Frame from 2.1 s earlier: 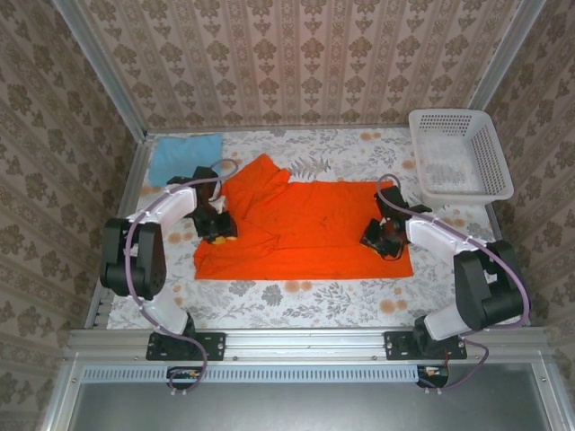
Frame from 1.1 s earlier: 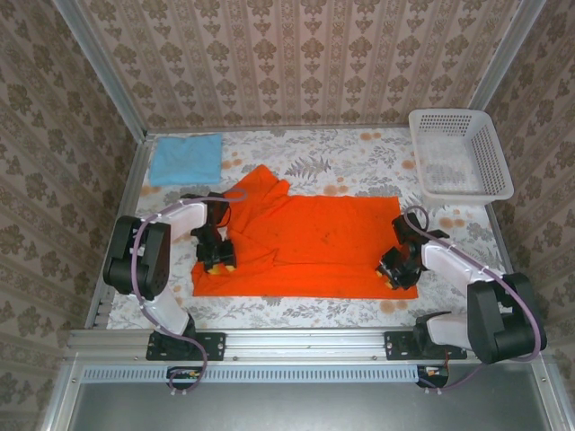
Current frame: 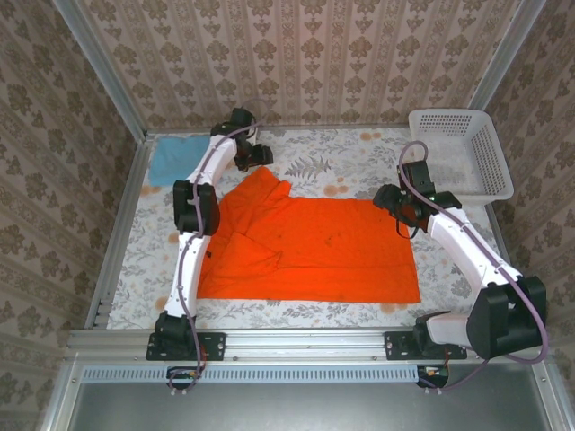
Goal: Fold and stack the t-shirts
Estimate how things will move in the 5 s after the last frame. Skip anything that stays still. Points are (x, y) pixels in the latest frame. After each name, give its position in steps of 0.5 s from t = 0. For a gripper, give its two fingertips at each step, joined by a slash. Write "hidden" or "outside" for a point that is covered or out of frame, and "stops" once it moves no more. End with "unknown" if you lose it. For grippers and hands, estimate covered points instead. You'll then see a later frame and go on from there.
orange t-shirt: (305, 246) (305, 246) (305, 247) (303, 247) (301, 243) (300, 241) (300, 240) (300, 239) (300, 237) stops
robot's left gripper: (253, 166)/(268, 163) (260, 168)/(271, 167) (262, 169)/(262, 169) (236, 172)/(236, 172) (219, 171)/(219, 171) (218, 169)/(218, 169) (218, 168)/(218, 168) (221, 164)/(221, 164) (226, 160)/(227, 160) (231, 162)/(232, 162) (234, 157)/(234, 157)
robot's right gripper: (382, 199)/(401, 211) (384, 196)/(403, 206) (384, 198)/(402, 208) (386, 200)/(399, 206) (380, 186)/(393, 193) (377, 183)/(388, 188) (380, 186)/(387, 189) (384, 188)/(384, 188) (382, 178)/(383, 178) (394, 174)/(394, 174) (394, 175)/(394, 175)

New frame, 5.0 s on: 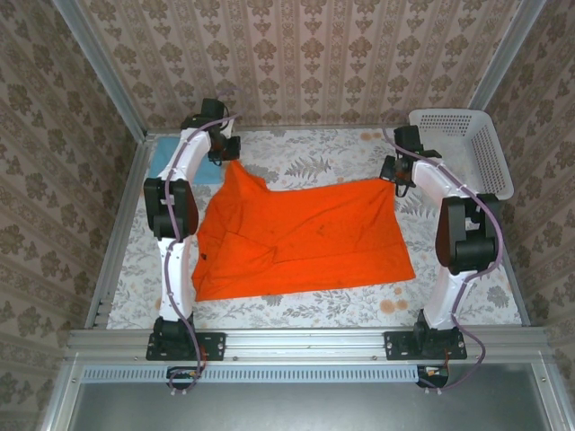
orange t-shirt: (302, 234) (300, 238) (301, 247) (301, 248) (300, 250) (300, 249) (300, 247) (300, 245) (302, 245) stops
robot's left gripper: (234, 157)/(234, 157) (233, 169)/(234, 169) (231, 207)/(233, 207) (203, 229)/(214, 228) (197, 214)/(216, 206) (208, 210)/(220, 204) (209, 212)/(209, 212) (198, 214)/(199, 214) (186, 206)/(197, 201) (214, 201)/(224, 197) (202, 220)/(215, 212)
robot's right gripper: (394, 175)/(394, 175) (391, 191)/(392, 191) (395, 206)/(396, 206) (401, 218)/(407, 223) (381, 203)/(390, 208) (377, 209)/(387, 213) (380, 207)/(391, 211) (378, 200)/(393, 207) (372, 184)/(389, 195) (275, 188)/(287, 191) (248, 204)/(260, 202)

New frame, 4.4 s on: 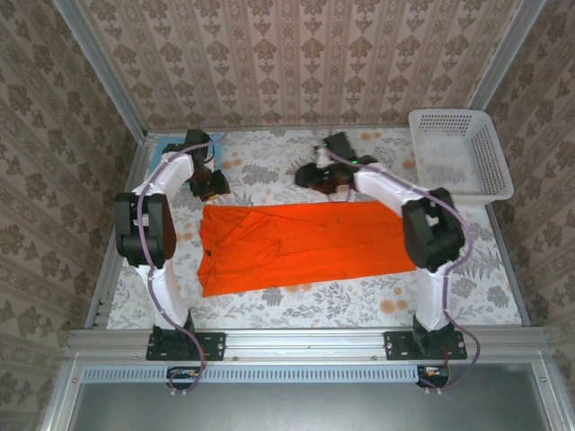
robot's left gripper: (215, 198)/(224, 194) (203, 219)/(215, 212) (203, 217)/(216, 207) (204, 217)/(217, 206) (204, 219)/(217, 208) (203, 215)/(217, 205) (209, 212)/(225, 200) (210, 208)/(225, 199) (213, 205)/(228, 195) (215, 205)/(229, 196) (215, 209)/(230, 200)
robot's right gripper: (297, 182)/(309, 186) (248, 202)/(260, 202) (245, 212)/(257, 210) (250, 215)/(254, 214) (259, 221)/(259, 221) (268, 241)/(269, 240) (268, 244)/(277, 240) (293, 221)/(301, 219) (261, 228)/(263, 227) (261, 240)/(262, 240) (268, 249)/(273, 248)

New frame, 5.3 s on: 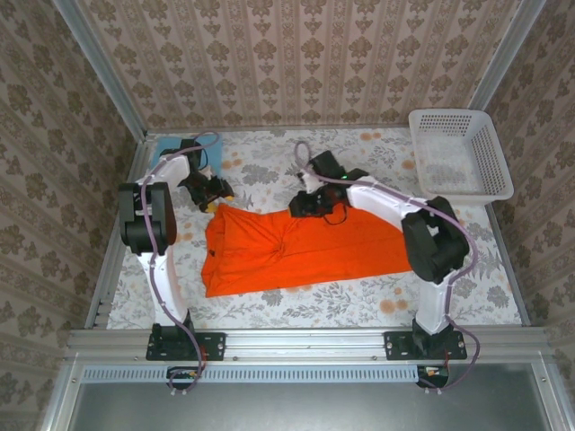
orange t-shirt: (308, 246) (308, 246) (308, 246) (308, 245) (305, 242) (305, 242) (306, 241) (317, 232) (335, 217) (334, 210) (319, 211)
robot's left gripper: (217, 209)/(231, 201) (219, 206)/(231, 200) (224, 207)/(231, 204) (216, 210)/(216, 210) (203, 213)/(203, 213) (191, 207)/(205, 200) (227, 213)/(239, 207) (267, 200)/(278, 196) (304, 161)/(315, 157) (291, 146)/(312, 138) (240, 156)/(259, 147)
robot's right gripper: (291, 215)/(299, 215) (352, 204)/(362, 208) (377, 203)/(387, 208) (387, 205)/(395, 209) (385, 201)/(395, 206) (377, 187)/(392, 196) (360, 206)/(375, 211) (372, 225)/(387, 232) (379, 219)/(393, 226) (362, 243)/(373, 248) (329, 246)/(340, 252)

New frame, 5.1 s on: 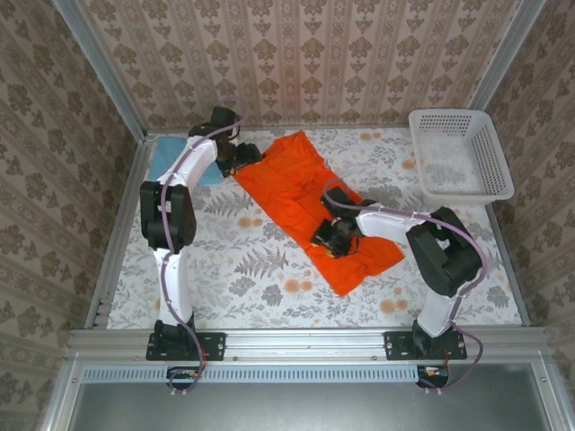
orange t-shirt: (316, 212) (308, 214) (304, 215) (306, 216) (309, 217) (309, 217) (309, 217) (309, 217) (309, 217) (309, 221) (309, 211)
robot's left gripper: (238, 171)/(257, 162) (253, 173)/(270, 167) (273, 164)/(289, 157) (276, 162)/(292, 154) (271, 162)/(292, 151) (259, 220)/(274, 213) (268, 286)/(282, 281) (269, 296)/(284, 294) (272, 297)/(273, 297) (268, 297)/(268, 297) (267, 287)/(267, 287)
robot's right gripper: (315, 246)/(326, 253) (275, 241)/(289, 252) (330, 220)/(341, 229) (337, 255)/(345, 260) (335, 255)/(350, 265) (351, 265)/(364, 274) (345, 289)/(357, 295) (349, 293)/(355, 296) (350, 294)/(350, 295) (353, 300)/(354, 301) (350, 286)/(351, 287)

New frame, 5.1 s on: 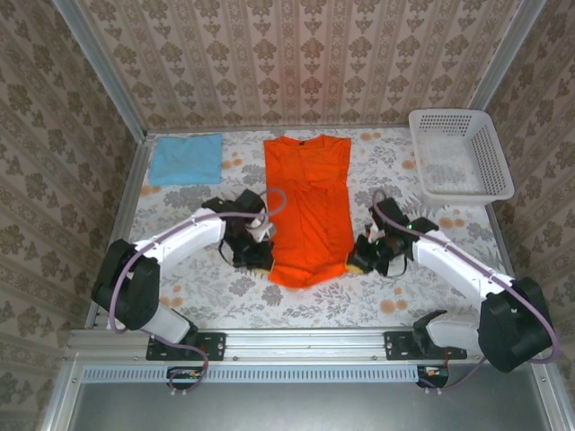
orange t-shirt: (309, 208) (309, 191) (308, 187) (308, 187) (307, 190) (303, 213) stops
robot's left gripper: (269, 272)/(269, 272) (269, 203)/(269, 203) (267, 191)/(269, 190) (261, 187)/(266, 184) (284, 236)/(288, 235) (269, 264)/(275, 263) (274, 226)/(282, 225) (266, 216)/(280, 213) (285, 211)/(296, 210) (263, 218)/(276, 215) (250, 230)/(268, 225)
robot's right gripper: (347, 268)/(348, 268) (343, 202)/(343, 202) (340, 186)/(345, 190) (347, 197)/(351, 201) (339, 234)/(339, 235) (341, 257)/(344, 260) (333, 226)/(335, 227) (333, 210)/(336, 212) (338, 204)/(341, 207) (342, 205)/(346, 210) (349, 224)/(362, 234)

